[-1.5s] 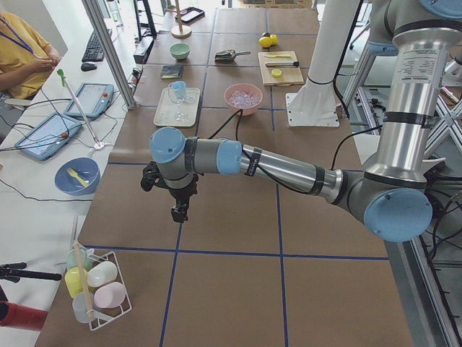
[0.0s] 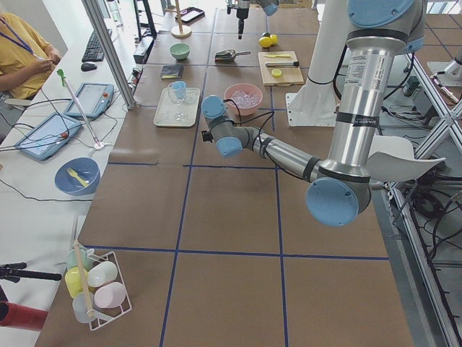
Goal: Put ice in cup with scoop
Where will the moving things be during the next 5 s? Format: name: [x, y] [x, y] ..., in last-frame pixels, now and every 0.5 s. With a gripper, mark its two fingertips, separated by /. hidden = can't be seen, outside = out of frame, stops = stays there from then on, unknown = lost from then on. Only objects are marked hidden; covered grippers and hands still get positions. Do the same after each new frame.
metal scoop: [229, 55] [229, 55] [229, 55] [229, 55] [228, 54] [226, 50] [229, 47] [231, 44] [235, 45] [239, 56] [241, 64]
robot's left gripper: [212, 140]/[231, 135] [215, 137]/[234, 133] [215, 135]/[234, 132] [215, 134]/[233, 130] [214, 133]/[233, 130] [215, 128]/[233, 125] [221, 122]/[239, 120] [226, 121]/[243, 119] [233, 123]/[250, 121] stops
robot's right gripper: [243, 40]/[243, 35] [247, 51]/[248, 45] [249, 58]/[249, 51] [249, 59]/[249, 54] [247, 57]/[247, 55] [246, 51]/[245, 49] [244, 41]/[243, 39] [247, 37]/[245, 35] [254, 41]/[251, 40] [257, 52]/[254, 51] [259, 59]/[256, 58]

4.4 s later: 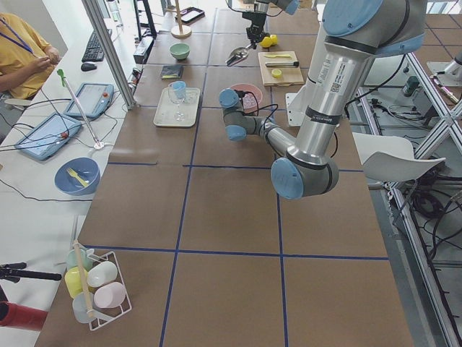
metal scoop: [239, 55] [241, 63] [243, 71] [246, 70] [248, 72] [249, 74] [249, 75] [249, 77] [248, 80] [247, 82] [246, 85]
robot's right gripper: [256, 50]/[254, 49] [258, 59]/[255, 57] [263, 59]/[260, 57] [264, 55]/[261, 53] [263, 55]/[260, 54] [263, 55]/[260, 54] [263, 56]/[260, 54] [263, 57]/[259, 56] [262, 59]/[259, 58] [261, 63]/[257, 61] [259, 68]/[255, 66]

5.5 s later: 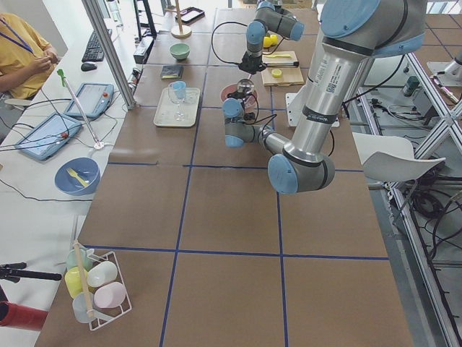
metal scoop: [245, 87] [244, 89] [243, 90] [242, 90] [241, 87] [241, 81] [234, 75] [220, 68] [205, 62] [199, 63] [194, 65]
robot's left gripper: [233, 119]/[249, 118] [233, 118]/[250, 117] [234, 117]/[250, 116] [234, 114]/[250, 114] [234, 113]/[251, 113] [234, 113]/[251, 113] [234, 115]/[250, 115] [231, 116]/[248, 116] [227, 120]/[244, 120] [223, 126]/[241, 125] [222, 127]/[240, 126]
robot's right gripper: [258, 74]/[255, 72] [258, 77]/[254, 76] [258, 80]/[255, 79] [257, 84]/[254, 83] [256, 85]/[253, 84] [257, 82]/[254, 81] [255, 69]/[252, 68] [242, 58]/[240, 56] [228, 60]/[226, 58] [219, 65]/[217, 63] [213, 64]/[211, 62]

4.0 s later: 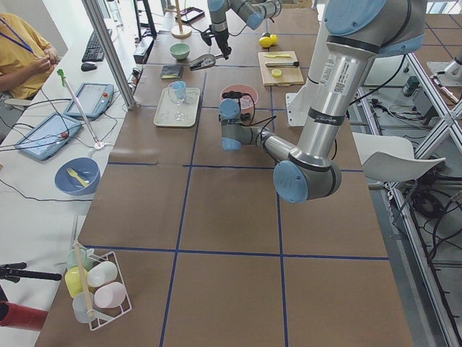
metal scoop: [205, 61] [199, 63] [194, 65] [189, 66] [190, 63] [190, 63] [192, 63] [194, 62] [204, 51] [213, 48] [222, 49]
robot's right gripper: [228, 60]/[226, 58] [219, 65]/[217, 63] [213, 64]/[211, 62] [214, 54]/[212, 52] [214, 50]/[211, 48] [212, 47]/[210, 45] [212, 43]/[209, 42] [215, 44]/[212, 42] [228, 46]/[227, 44] [240, 49]/[240, 47] [247, 52]/[248, 50]

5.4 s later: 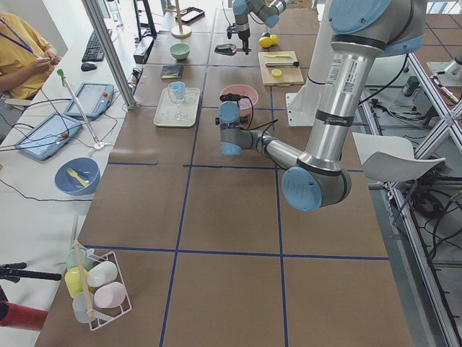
robot's left gripper: [223, 123]/[241, 122] [223, 123]/[241, 122] [223, 122]/[241, 122] [223, 122]/[241, 122] [222, 122]/[240, 122] [214, 128]/[232, 127] [196, 149]/[215, 146] [178, 186]/[197, 181] [157, 233]/[175, 221] [170, 252]/[184, 232] [189, 240]/[196, 215]
robot's right gripper: [250, 55]/[251, 53] [253, 57]/[253, 55] [253, 58]/[253, 55] [253, 58]/[253, 55] [252, 58]/[252, 50] [247, 45]/[248, 38] [236, 29]/[240, 23] [232, 22]/[236, 16] [231, 21]/[234, 15] [228, 17]/[231, 10] [229, 13]/[230, 7]

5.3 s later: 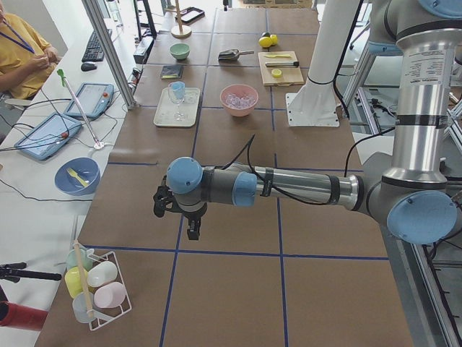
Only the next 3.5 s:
robot's left gripper: [196, 233]/[199, 208] [197, 241]/[201, 216] [194, 244]/[199, 218] [195, 238]/[201, 213] [198, 247]/[205, 222] [198, 254]/[206, 229] [202, 249]/[209, 224] [201, 250]/[209, 224]

